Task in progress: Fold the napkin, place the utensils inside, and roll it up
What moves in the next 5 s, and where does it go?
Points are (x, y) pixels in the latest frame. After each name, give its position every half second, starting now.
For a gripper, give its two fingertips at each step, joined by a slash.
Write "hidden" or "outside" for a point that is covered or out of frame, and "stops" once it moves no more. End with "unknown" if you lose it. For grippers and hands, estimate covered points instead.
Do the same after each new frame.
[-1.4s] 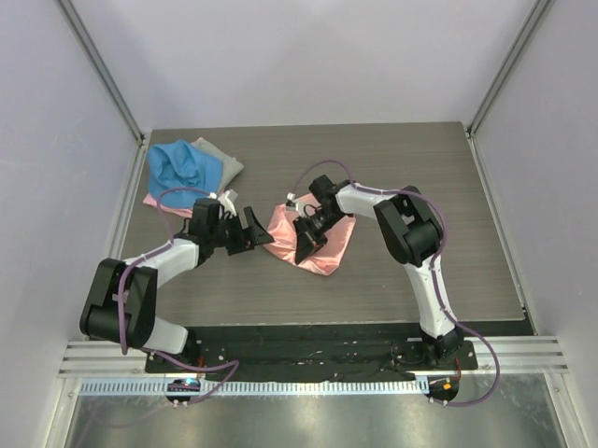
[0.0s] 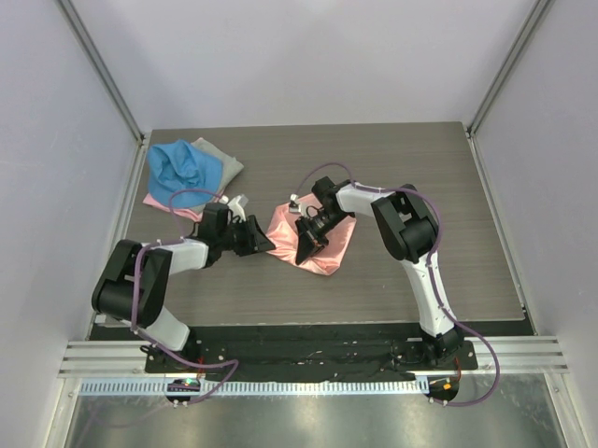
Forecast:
robot's left gripper: (267, 248)/(274, 246) (271, 245)/(272, 244) (268, 245)/(269, 244) (265, 249)/(265, 249) (263, 250)/(264, 250) (263, 251)/(264, 251) (264, 255)/(264, 255) (265, 255)/(265, 255) (265, 255)/(265, 255) (265, 254)/(266, 254) (251, 251)/(268, 244)
robot's right gripper: (298, 264)/(298, 264) (298, 263)/(298, 263) (293, 239)/(303, 231) (288, 272)/(296, 264) (308, 268)/(317, 262) (312, 265)/(323, 256) (271, 262)/(279, 248) (270, 267)/(277, 254) (276, 270)/(281, 258) (276, 265)/(278, 261) (272, 265)/(272, 265)

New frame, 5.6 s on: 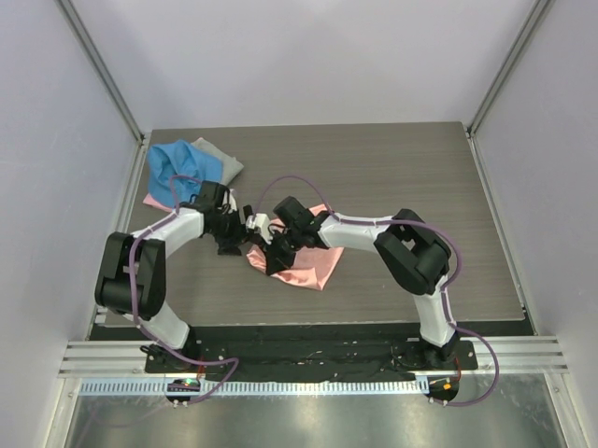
pink satin napkin: (301, 249) (305, 247) (306, 246) (306, 247) (306, 242) (306, 241) (306, 242) (305, 246) (306, 255) (310, 263) (315, 264)
robot's left gripper: (241, 252)/(263, 243) (239, 239)/(258, 228) (246, 250)/(262, 239) (255, 251)/(264, 245) (262, 251)/(263, 250) (261, 254)/(261, 254) (260, 257)/(260, 257) (260, 256)/(261, 256) (243, 253)/(261, 242) (248, 256)/(264, 246) (258, 258)/(272, 251)
robot's right gripper: (269, 271)/(269, 271) (276, 269)/(276, 269) (277, 268)/(277, 268) (277, 268)/(277, 267) (281, 264)/(282, 262) (271, 273)/(281, 254) (276, 277)/(284, 259) (277, 272)/(281, 262) (276, 272)/(276, 271) (283, 285)/(283, 284) (288, 279)/(288, 279)

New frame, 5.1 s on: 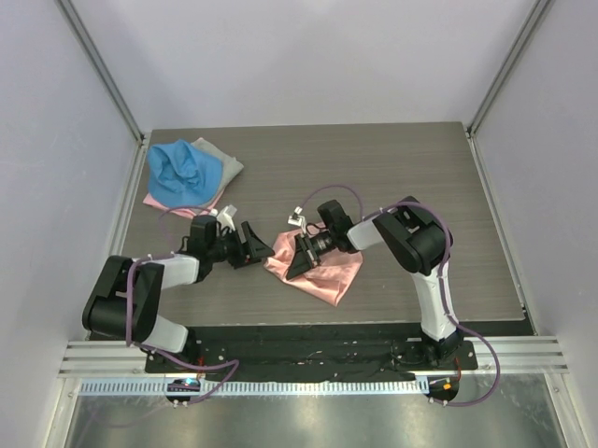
pink satin napkin: (317, 264) (317, 264) (318, 263) (316, 255) (310, 254) (308, 254) (306, 255) (305, 255) (305, 260) stops
robot's left gripper: (261, 258)/(274, 252) (269, 258)/(276, 254) (275, 259)/(275, 258) (275, 260)/(276, 260) (269, 262)/(269, 262) (266, 264)/(267, 264) stops
robot's right gripper: (288, 278)/(288, 278) (288, 277)/(289, 277) (288, 275)/(289, 275) (289, 259)/(300, 253) (293, 278)/(307, 260) (309, 287)/(324, 269) (314, 292)/(329, 275) (315, 290)/(327, 275) (315, 290)/(315, 289) (313, 295)/(319, 290) (287, 279)/(300, 262)

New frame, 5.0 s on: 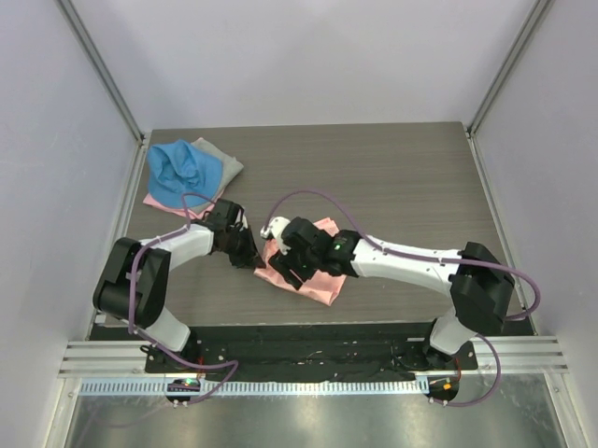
robot's left gripper: (264, 266)/(264, 266) (265, 266)/(265, 266) (265, 266)/(265, 266) (249, 256)/(264, 249) (248, 255)/(263, 248) (257, 259)/(267, 253) (265, 260)/(267, 259) stops
robot's right gripper: (287, 279)/(300, 262) (276, 287)/(285, 271) (279, 289)/(287, 276) (279, 283)/(282, 279) (283, 283)/(285, 281) (284, 281)/(285, 280) (286, 279)/(287, 279) (290, 273)/(299, 268) (306, 279)/(323, 262) (313, 285)/(330, 267) (320, 290)/(334, 277)

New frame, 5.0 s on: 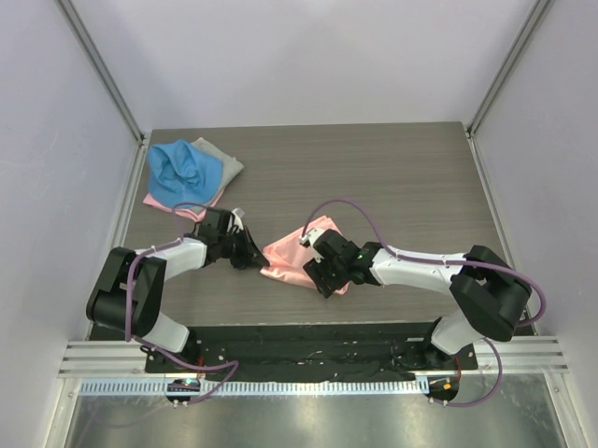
pink satin napkin: (308, 257) (308, 258) (311, 258) (313, 258) (313, 258) (311, 260) (314, 271) (319, 271) stops
robot's left gripper: (268, 263)/(268, 263) (268, 261)/(268, 261) (268, 261)/(269, 261) (269, 261)/(269, 261) (269, 261)/(269, 261) (252, 255)/(267, 246) (244, 252)/(260, 243) (262, 249)/(274, 243) (272, 250)/(280, 246) (267, 254)/(280, 249) (270, 256)/(278, 253)
robot's right gripper: (320, 290)/(334, 277) (320, 294)/(335, 281) (289, 277)/(305, 254) (285, 284)/(294, 266) (291, 281)/(297, 270) (287, 280)/(290, 275) (288, 283)/(290, 281) (294, 278)/(295, 278) stops

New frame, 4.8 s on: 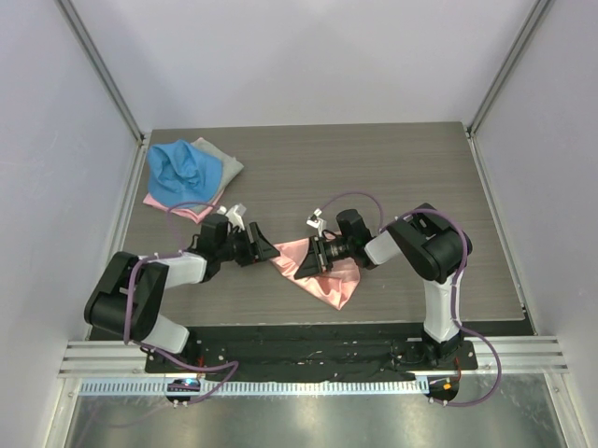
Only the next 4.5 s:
robot's left gripper: (267, 257)/(279, 252) (274, 255)/(277, 254) (275, 253)/(275, 253) (272, 256)/(273, 256) (271, 259)/(272, 259) (264, 257)/(276, 250) (255, 252)/(271, 245) (263, 252)/(275, 248) (273, 257)/(273, 257) (275, 259)/(275, 259)
robot's right gripper: (296, 277)/(297, 277) (296, 277)/(297, 276) (296, 259)/(308, 251) (292, 286)/(304, 266) (294, 280)/(303, 263) (294, 275)/(296, 271) (292, 281)/(294, 279) (291, 281)/(293, 280) (291, 279)/(294, 278) (294, 269)/(307, 260)

